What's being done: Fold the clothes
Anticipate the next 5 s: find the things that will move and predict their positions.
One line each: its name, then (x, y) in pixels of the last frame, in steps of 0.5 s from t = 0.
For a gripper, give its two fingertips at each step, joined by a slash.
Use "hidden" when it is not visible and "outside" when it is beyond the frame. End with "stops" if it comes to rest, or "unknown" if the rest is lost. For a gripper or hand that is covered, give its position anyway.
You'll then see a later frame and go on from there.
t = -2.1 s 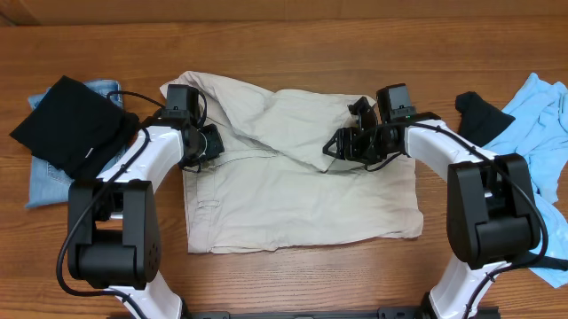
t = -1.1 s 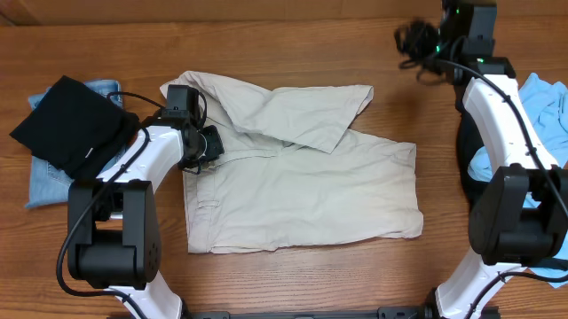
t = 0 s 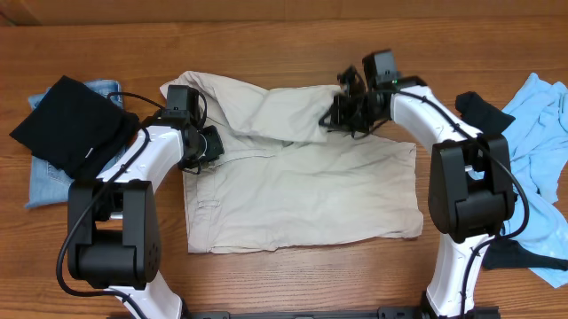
beige shorts: (290, 170) (290, 166) (290, 162) (291, 158) (296, 155) (311, 153) stops
robot's right gripper: (321, 121)/(321, 121) (380, 26)/(397, 39) (372, 69)/(394, 77) (366, 90)/(376, 93) (402, 112)/(402, 112) (418, 106)/(428, 113) (376, 63)/(393, 64) (370, 79)/(387, 79) (375, 81)/(379, 81) (379, 48)/(380, 48) (385, 47)/(410, 54)

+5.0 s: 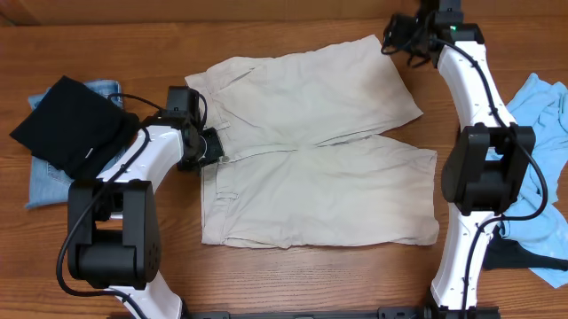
beige shorts: (311, 149) (311, 149) (311, 149) (311, 149) (311, 149) (311, 149) (311, 149) (311, 150) (306, 153) (300, 154) (300, 154)
robot's left gripper: (210, 158)/(215, 156) (197, 136)/(206, 134) (181, 173)/(201, 167) (178, 199)/(203, 189) (206, 256)/(227, 244) (204, 258)/(223, 236) (203, 248)/(223, 223) (219, 241)/(226, 231) (197, 230)/(200, 227) (184, 217)/(190, 211) (183, 219)/(189, 212)
robot's right gripper: (385, 41)/(411, 48) (412, 75)/(439, 84) (452, 100)/(495, 122) (455, 120)/(498, 145) (439, 159)/(480, 184) (439, 159)/(480, 184) (439, 159)/(480, 184) (439, 160)/(480, 185) (433, 173)/(472, 200) (392, 224)/(421, 258) (378, 242)/(400, 279)

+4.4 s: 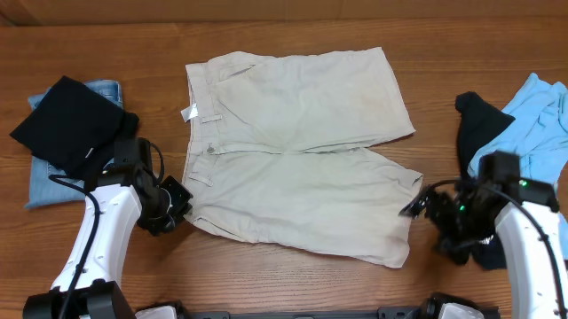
beige shorts: (300, 154) (300, 154) (300, 153) (296, 149) (298, 142) (311, 141) stops
robot's left gripper: (185, 217)/(190, 211) (183, 218)/(189, 212) (183, 219)/(190, 213) (184, 226)/(185, 224) (170, 214)/(174, 210) (163, 177)/(163, 176) (248, 212)/(259, 204) (290, 256)/(311, 242) (285, 261)/(307, 242) (289, 268)/(309, 247) (286, 266)/(306, 240)
robot's right gripper: (398, 217)/(429, 249) (379, 240)/(402, 276) (386, 255)/(389, 261) (399, 228)/(399, 228) (433, 156)/(434, 157) (434, 120)/(434, 121) (432, 123)/(433, 123) stops

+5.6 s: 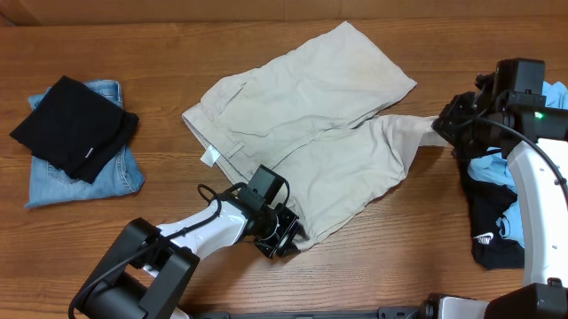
beige shorts: (310, 137) (308, 131) (300, 129) (292, 127) (294, 125) (294, 125) (295, 125) (296, 122) (295, 116) (285, 112) (275, 111)
robot's left gripper: (300, 250)/(306, 240) (270, 238)/(270, 238) (214, 228)/(214, 228) (175, 150)/(175, 149) (180, 135)/(187, 126) (203, 141)/(217, 124) (217, 138)/(222, 132) (219, 110)/(219, 110) (181, 110)/(182, 110) (164, 101)/(165, 100) (162, 95)/(162, 94)
robot's right gripper: (434, 125)/(434, 126) (435, 125)/(435, 125) (430, 129)/(430, 129) (415, 85)/(415, 86) (405, 85)/(405, 85) (405, 89)/(405, 89) (405, 90)/(405, 90) (406, 90)/(406, 90) (414, 63)/(414, 63) (401, 41)/(401, 41) (384, 55)/(384, 55)

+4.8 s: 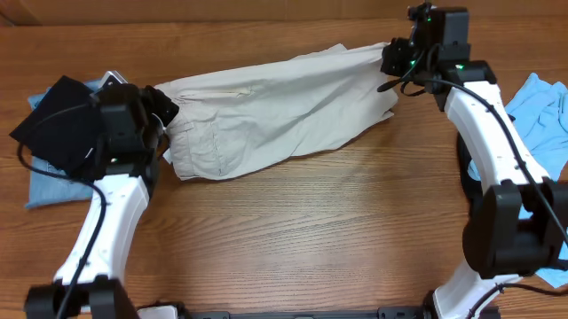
beige shorts: (275, 111) (275, 111) (272, 108) (269, 108) (269, 108) (270, 109) (271, 110) (280, 120) (289, 130) (293, 136) (295, 136)
robot's left gripper: (159, 94)/(159, 94) (163, 94)/(163, 94) (151, 98)/(152, 97) (133, 99)/(146, 84) (174, 110)/(189, 100) (178, 139)/(193, 130) (179, 146)/(194, 137) (178, 151)/(195, 142) (174, 114)/(192, 106) (170, 97)/(189, 89) (191, 99)/(209, 93)
robot's right gripper: (386, 54)/(386, 54) (380, 49)/(380, 49) (358, 43)/(360, 44) (353, 55)/(378, 58) (358, 97)/(382, 98) (358, 90)/(380, 90) (365, 107)/(380, 107) (385, 126)/(386, 126) (409, 167)/(409, 167) (407, 171)/(412, 173) (405, 103)/(421, 107)

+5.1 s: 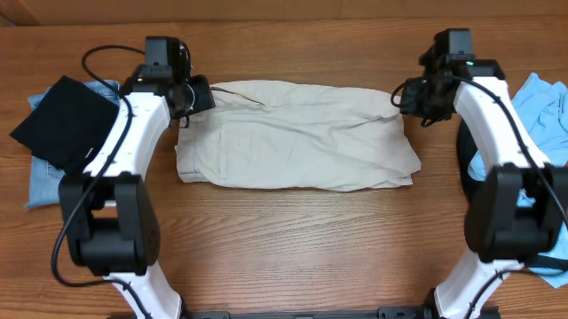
beige shorts: (296, 136) (296, 136) (300, 134) (299, 135) (298, 136) (299, 136) (301, 136) (287, 133) (258, 124) (246, 117) (246, 116)
robot's left gripper: (194, 103)/(211, 97) (200, 119)/(216, 114) (202, 120)/(216, 115) (202, 119)/(215, 114) (174, 90)/(205, 81) (174, 136)/(201, 125) (199, 139)/(210, 133) (195, 140)/(196, 139) (165, 105)/(166, 104) (163, 99)/(165, 99) (171, 93)/(172, 93)
robot's right gripper: (400, 108)/(415, 111) (390, 105)/(391, 105) (409, 79)/(410, 79) (409, 92)/(423, 96) (398, 109)/(415, 114) (397, 115)/(415, 119) (398, 115)/(415, 119) (395, 116)/(407, 119) (304, 126)/(311, 125) (246, 111)/(252, 108) (243, 129)/(249, 127)

